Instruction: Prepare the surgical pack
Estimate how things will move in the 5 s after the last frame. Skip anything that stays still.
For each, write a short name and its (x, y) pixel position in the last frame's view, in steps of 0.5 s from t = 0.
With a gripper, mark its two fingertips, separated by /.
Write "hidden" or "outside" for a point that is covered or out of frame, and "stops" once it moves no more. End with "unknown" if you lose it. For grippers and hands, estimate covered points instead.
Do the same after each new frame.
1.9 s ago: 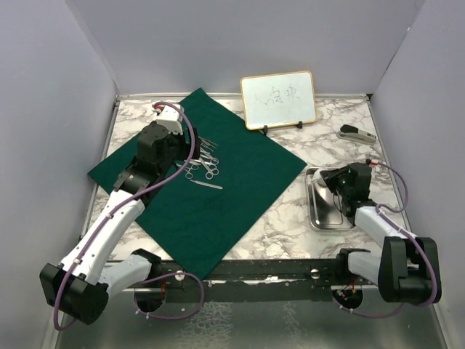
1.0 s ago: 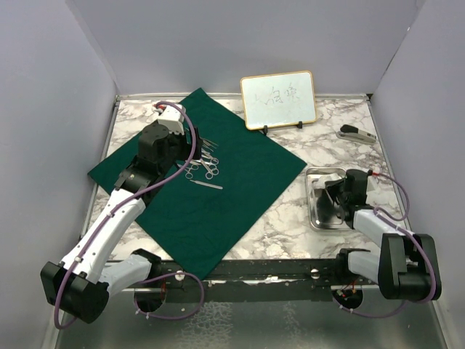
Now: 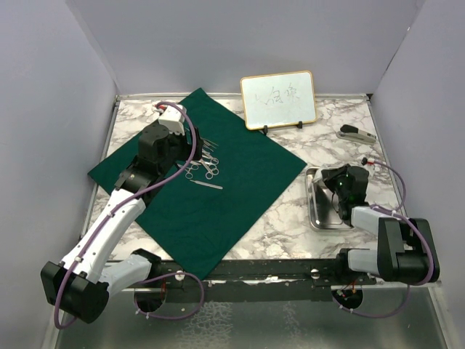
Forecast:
robot's left gripper: (181, 137)/(202, 140) (181, 137)/(202, 140) (182, 137)/(202, 141) (183, 137)/(203, 141) (183, 138)/(204, 142) (183, 138)/(204, 142) (182, 142)/(205, 145) (145, 169)/(163, 167) (149, 176)/(156, 176) (150, 176)/(155, 176) (148, 173)/(152, 173)
robot's right gripper: (325, 171)/(326, 172) (329, 172)/(329, 173) (330, 173)/(331, 174) (331, 175)/(332, 176) (333, 178)/(333, 179) (334, 173)/(339, 182) (327, 161)/(339, 168) (273, 180)/(282, 174) (268, 183)/(278, 176) stops

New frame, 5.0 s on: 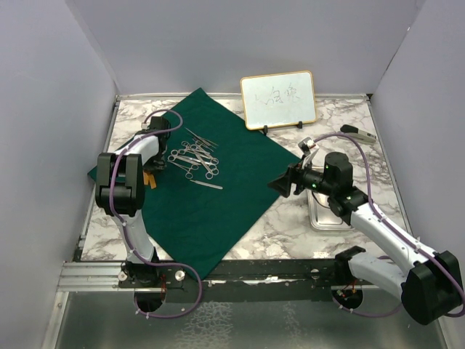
tan adhesive bandage: (152, 182) (152, 182) (152, 182) (151, 183) (151, 184) (151, 184) (151, 184) (151, 184) (152, 183) (175, 181) (216, 178)
robot's left gripper: (148, 173)/(152, 173) (148, 175)/(153, 174) (151, 175)/(153, 175) (152, 177)/(152, 177) (148, 178)/(153, 178) (142, 181)/(156, 177) (146, 184)/(156, 181) (148, 186)/(155, 183) (150, 185)/(154, 184) (153, 178)/(157, 176) (207, 178)/(211, 178)
robot's right gripper: (269, 183)/(278, 176) (268, 183)/(278, 177) (268, 184)/(278, 177) (268, 183)/(278, 177) (268, 184)/(278, 177) (267, 185)/(277, 178) (267, 185)/(277, 178) (267, 185)/(277, 178) (267, 185)/(277, 178) (267, 186)/(276, 179) (242, 184)/(247, 185)

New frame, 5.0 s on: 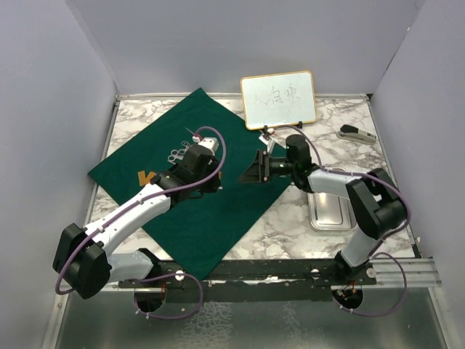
tan adhesive bandage: (219, 177) hidden hidden hidden (291, 169) (325, 186) (327, 190) stops
robot's left gripper: (215, 182)/(219, 182) (222, 189)/(226, 189) (221, 188)/(225, 189) (216, 187)/(230, 190) (192, 166)/(211, 166) (157, 168)/(175, 164) (146, 171)/(164, 166) (138, 180)/(153, 175) (140, 187)/(148, 180) (146, 185)/(149, 180) (147, 182)/(148, 179)
robot's right gripper: (237, 181)/(241, 182) (228, 176)/(231, 177) (224, 184)/(226, 184) (224, 183)/(225, 183) (309, 159)/(309, 159) (328, 187)/(328, 187) (333, 183)/(339, 189) (296, 158)/(304, 160) (271, 174)/(276, 171) stops

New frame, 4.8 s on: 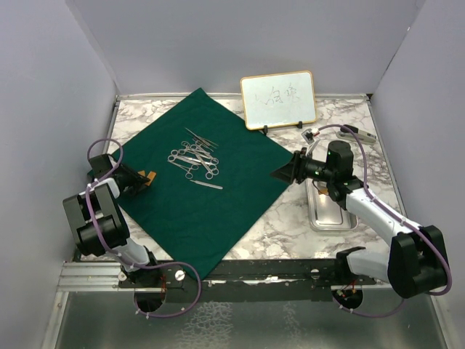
tan adhesive bandage: (150, 178) (151, 177) (152, 177) (152, 177) (152, 177) (152, 177) (154, 175) (188, 157) (223, 174) (233, 180) (268, 183)
robot's left gripper: (145, 183)/(148, 179) (148, 181)/(148, 181) (149, 168)/(149, 168) (148, 177)/(151, 170) (149, 186)/(151, 180) (147, 181)/(149, 177) (148, 178)/(148, 178) (184, 158)/(184, 158) (218, 175)/(218, 175) (226, 179)/(226, 179) (224, 173)/(229, 173)
robot's right gripper: (271, 173)/(276, 171) (271, 173)/(276, 171) (256, 183)/(261, 180) (235, 186)/(239, 183) (237, 184)/(242, 180) (237, 186)/(242, 182) (238, 187)/(243, 183) (235, 185)/(239, 181) (233, 184)/(234, 182) (235, 185)/(235, 185) (287, 166)/(287, 166)

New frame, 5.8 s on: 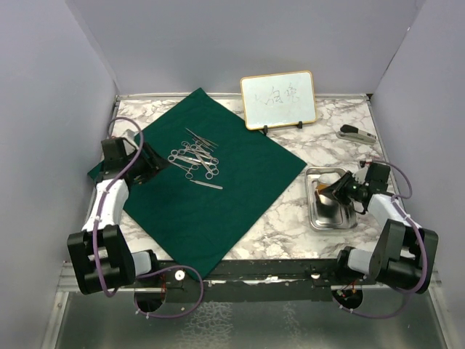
tan adhesive bandage: hidden (141, 176) (141, 176) (141, 176) hidden hidden hidden (195, 155) (217, 157) (235, 158) (280, 151)
robot's left gripper: (160, 170)/(170, 163) (125, 183)/(135, 170) (131, 178)/(137, 171) (140, 171)/(149, 169) (138, 180)/(146, 180) (141, 179)/(143, 179) (143, 170)/(143, 170) (199, 158)/(199, 158) (227, 157)/(227, 157) (233, 162)/(233, 162) (230, 164)/(235, 165)
robot's right gripper: (322, 191)/(322, 192) (330, 184)/(333, 188) (300, 168)/(304, 169) (294, 169)/(298, 169) (294, 169)/(298, 169) (294, 169)/(298, 169) (294, 169)/(297, 169) (257, 181)/(259, 178) (240, 165)/(237, 165) (235, 158)/(234, 158) (273, 153)/(273, 153)

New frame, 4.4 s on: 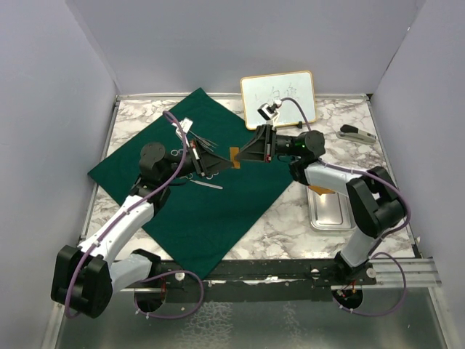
tan adhesive bandage: (235, 158) (270, 153) (314, 175) (327, 189) stops
robot's left gripper: (233, 162)/(233, 162) (231, 163)/(235, 164) (228, 166)/(234, 167) (217, 170)/(226, 170) (189, 165)/(204, 163) (193, 162)/(201, 159) (202, 163)/(208, 160) (202, 165)/(206, 162) (205, 162)/(205, 162) (206, 164)/(206, 164) (197, 152)/(202, 150)
robot's right gripper: (234, 157)/(233, 157) (255, 158)/(255, 158) (319, 178)/(320, 179) (329, 188)/(329, 188) (331, 184)/(335, 193) (323, 157)/(333, 163) (302, 156)/(312, 158) (301, 157)/(311, 159) (297, 158)/(307, 159) (256, 173)/(262, 172) (251, 169)/(257, 168)

